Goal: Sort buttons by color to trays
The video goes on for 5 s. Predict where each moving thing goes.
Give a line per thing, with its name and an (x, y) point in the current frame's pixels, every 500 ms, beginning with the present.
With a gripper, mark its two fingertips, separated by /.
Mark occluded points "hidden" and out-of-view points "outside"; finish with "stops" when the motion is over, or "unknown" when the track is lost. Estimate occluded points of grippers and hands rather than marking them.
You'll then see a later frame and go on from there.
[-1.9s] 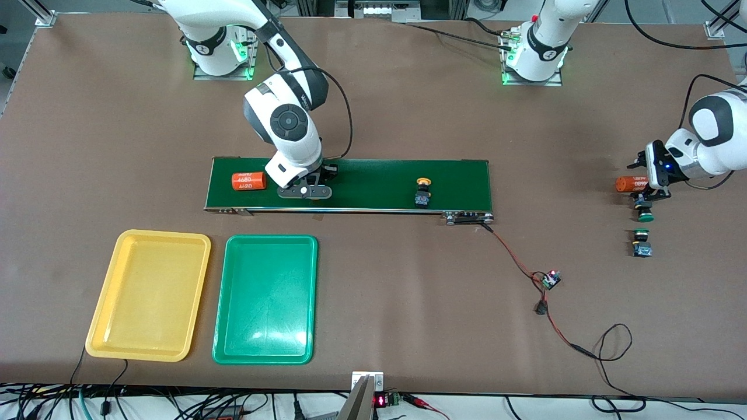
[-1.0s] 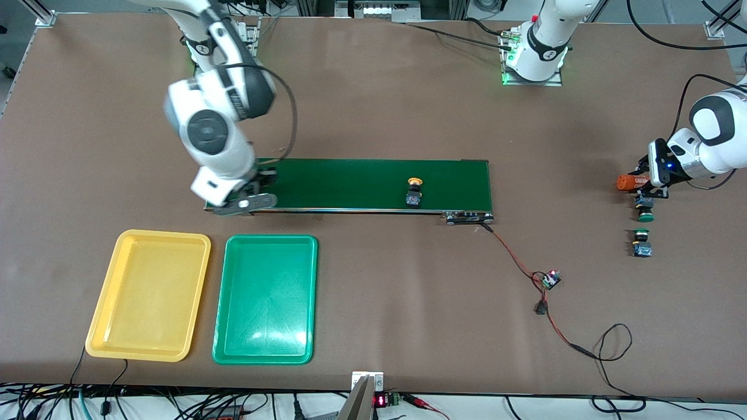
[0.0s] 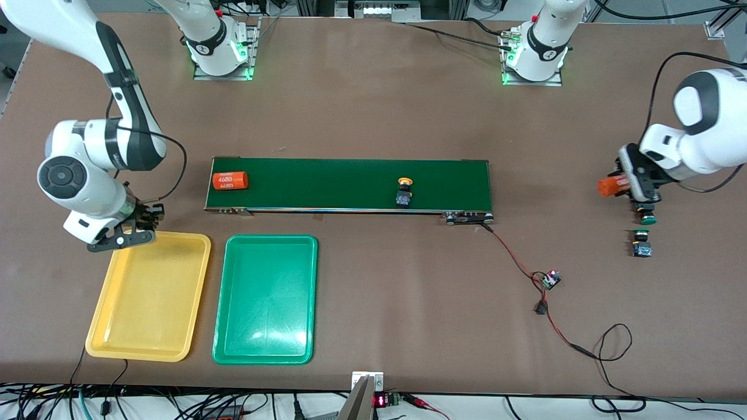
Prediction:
orange cylinder: (230, 181) (224, 180) (220, 180) (215, 180) (210, 180) (195, 184) (170, 201) stops
orange cylinder: (615, 186) (548, 182) (495, 178) (472, 179) (469, 182) (471, 188) (471, 187) (473, 189) (469, 190) (464, 189) (459, 189)
yellow push button: (142, 229) (161, 253) (167, 260) stops
yellow push button: (404, 192) (398, 192) (394, 192) (389, 192) (384, 192) (379, 192) (373, 192) (368, 191) (363, 191) (359, 191) (354, 191)
robot's left gripper: (610, 178)/(616, 195) (548, 175)/(548, 192) (492, 172)/(490, 189) (467, 171)/(464, 187) (469, 177)/(466, 193) (472, 182)/(469, 197) (470, 181)/(467, 196) (473, 182)/(470, 199) (475, 169)/(472, 200) (541, 169)/(550, 204) (609, 185)/(628, 217)
robot's right gripper: (140, 226)/(155, 223) (156, 251)/(171, 248) (154, 258)/(176, 253) (145, 254)/(178, 246) (155, 225)/(190, 223) (180, 201)/(215, 203) (188, 184)/(223, 188) (202, 172)/(237, 175) (224, 169)/(260, 170) (225, 162)/(260, 162) (223, 161)/(258, 161)

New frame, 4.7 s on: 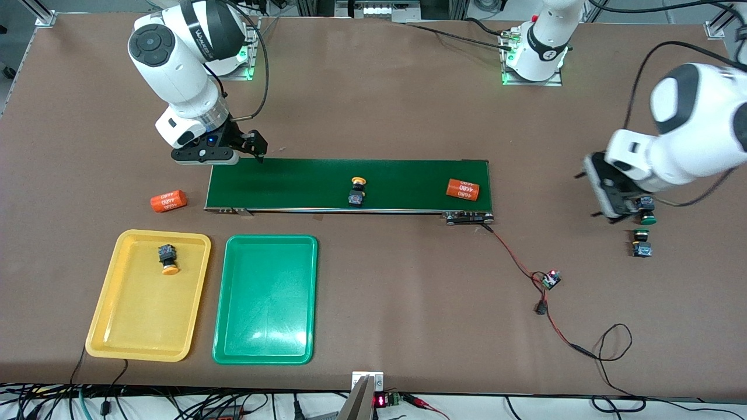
orange cylinder: (462, 189) (458, 189) (454, 189) (449, 188) (445, 186) (441, 186) (437, 186) (432, 186) (427, 185) (423, 184) (418, 184)
yellow push button: (357, 191) (352, 191) (348, 191) (343, 191) (339, 191) (334, 191) (330, 191) (326, 191) (321, 191) (317, 191) (312, 191)
robot's left gripper: (575, 178)/(590, 213) (616, 188)/(636, 217) (637, 191)/(659, 213) (648, 191)/(675, 202) (645, 202)/(673, 205) (641, 203)/(670, 207) (638, 203)/(667, 208) (633, 206)/(661, 211) (638, 209)/(650, 212) (644, 202)/(657, 206) (628, 203)/(642, 207)
robot's right gripper: (224, 161)/(259, 161) (218, 163)/(253, 162) (199, 169)/(235, 166) (193, 170)/(228, 167) (199, 171)/(234, 168) (235, 183)/(268, 181) (257, 183)/(288, 183) (267, 180)/(298, 181) (257, 177)/(290, 180) (257, 178)/(290, 182) (260, 182)/(292, 186)

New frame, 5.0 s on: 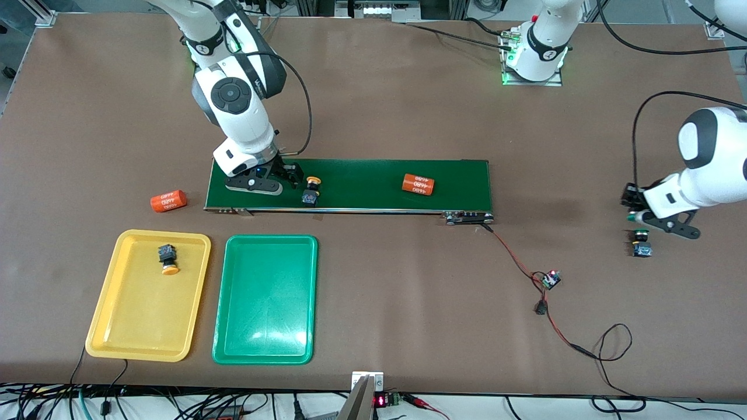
orange cylinder: (418, 184) (413, 184) (408, 184) (404, 184) (400, 184) (396, 184) (391, 184) (387, 183) (382, 183) (378, 183) (373, 183)
yellow push button: (312, 191) (307, 191) (301, 191) (297, 190) (293, 190) (289, 189) (285, 189) (282, 189) (277, 191) (245, 193) (182, 206)
green push button: (633, 207) (576, 194) (524, 181) (492, 180) (476, 183) (467, 186) (465, 188) (461, 189) (457, 189) (453, 189) (448, 189)
robot's left gripper: (625, 202)/(640, 207) (568, 191)/(581, 198) (520, 182)/(534, 187) (485, 179)/(498, 184) (473, 186)/(485, 191) (462, 186)/(474, 191) (455, 180)/(479, 192) (526, 197)/(559, 204) (589, 203)/(621, 203) (632, 223)/(663, 219) (630, 237)/(661, 235)
robot's right gripper: (260, 182)/(293, 186) (265, 185)/(297, 189) (266, 186)/(298, 191) (268, 187)/(300, 191) (268, 190)/(299, 195) (266, 193)/(296, 198) (267, 196)/(293, 201) (271, 198)/(288, 201) (269, 202)/(282, 204) (236, 202)/(251, 202) (173, 217)/(189, 215)

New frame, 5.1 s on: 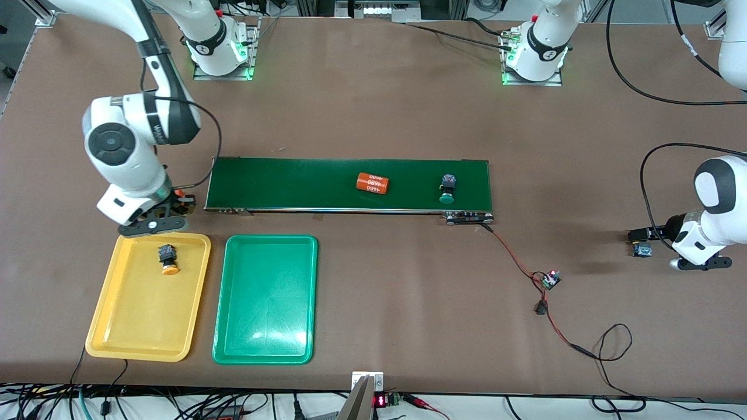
orange cylinder: (372, 183) (368, 182) (364, 182) (359, 182) (355, 182) (350, 182) (346, 182) (341, 182) (336, 181) (332, 181) (327, 181)
yellow push button: (169, 209) (151, 225) (142, 244) (136, 254) (145, 261) (149, 265) stops
green push button: (447, 189) (443, 189) (438, 189) (434, 189) (430, 189) (425, 189) (420, 189) (416, 189) (411, 189) (406, 188) (402, 188)
green push button: (641, 243) (641, 243) (641, 243) (641, 243) (641, 243) (642, 241) (641, 229) (590, 214) (524, 206) (485, 204) (475, 197)
robot's left gripper: (630, 237)/(661, 235) (627, 238)/(657, 239) (628, 238)/(658, 239) (626, 240)/(656, 241) (628, 242)/(649, 243) (631, 242)/(645, 243) (637, 227)/(652, 229) (582, 211)/(597, 212) (510, 204)/(524, 205) (476, 205)/(490, 206) (469, 197)/(482, 198)
robot's right gripper: (164, 220)/(180, 218) (144, 237)/(160, 233) (140, 255)/(156, 250) (130, 264)/(146, 258) (132, 270)/(154, 263) (125, 272)/(160, 259) (136, 251)/(173, 242) (149, 219)/(187, 213) (143, 187)/(183, 184) (139, 156)/(179, 154) (157, 160)/(195, 157)

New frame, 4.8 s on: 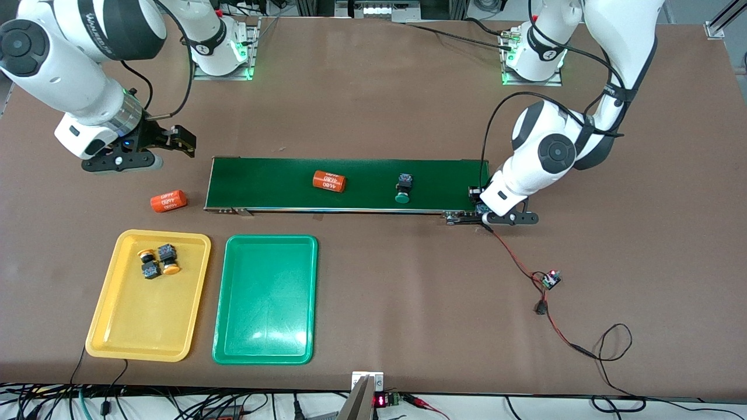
orange cylinder: (329, 181) (325, 181) (320, 181) (315, 181) (311, 181) (306, 181) (301, 181) (296, 181) (292, 181) (287, 181) (282, 180)
green push button: (404, 188) (399, 188) (395, 188) (390, 188) (385, 188) (381, 188) (376, 188) (371, 188) (366, 188) (362, 188) (356, 188)
green push button: (479, 201) (469, 191) (466, 187) (466, 188) (462, 188) (458, 188) (453, 188) (448, 188) (443, 188) (439, 187) (433, 187)
robot's left gripper: (473, 202)/(486, 202) (465, 192)/(478, 192) (462, 187)/(476, 188) (456, 189)/(487, 191) (485, 191)/(520, 191) (570, 201)/(606, 192) (634, 204)/(674, 194) (651, 191)/(694, 182) (647, 187)/(693, 182) stops
robot's right gripper: (151, 158)/(190, 154) (158, 156)/(196, 152) (157, 154)/(195, 151) (134, 157)/(173, 154) (120, 158)/(159, 154) (119, 158)/(159, 154) (120, 156)/(159, 152) (118, 157)/(157, 153) (124, 158)/(163, 154) (137, 165)/(174, 160) (150, 168)/(185, 163)

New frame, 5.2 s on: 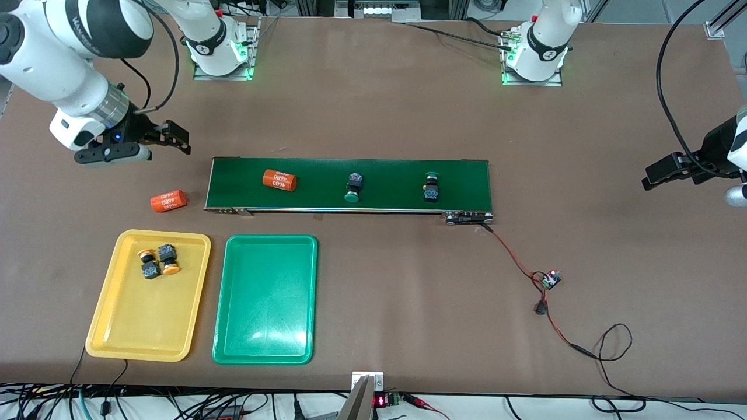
orange cylinder: (279, 180) (275, 180) (269, 180) (264, 180) (259, 180) (254, 180) (249, 180) (243, 180) (238, 180) (234, 180) (229, 178)
green push button: (354, 188) (348, 188) (343, 188) (338, 188) (333, 188) (327, 187) (323, 187) (318, 187) (313, 187) (308, 187) (302, 187)
green push button: (431, 187) (425, 187) (421, 187) (416, 187) (410, 187) (405, 187) (400, 187) (395, 187) (390, 187) (385, 187) (381, 187)
robot's left gripper: (645, 186)/(691, 181) (645, 181)/(693, 180) (646, 180)/(692, 178) (645, 180)/(692, 177) (647, 181)/(694, 178) (653, 181)/(700, 178) (649, 180)/(696, 177) (657, 180)/(703, 176) stops
robot's right gripper: (151, 158)/(187, 152) (171, 153)/(206, 148) (197, 157)/(232, 154) (214, 167)/(247, 164) (234, 166)/(266, 164) (247, 161)/(278, 161) (261, 164)/(292, 164) (265, 168)/(296, 168) (258, 165)/(289, 166) (257, 165)/(289, 168) (269, 167)/(300, 170)

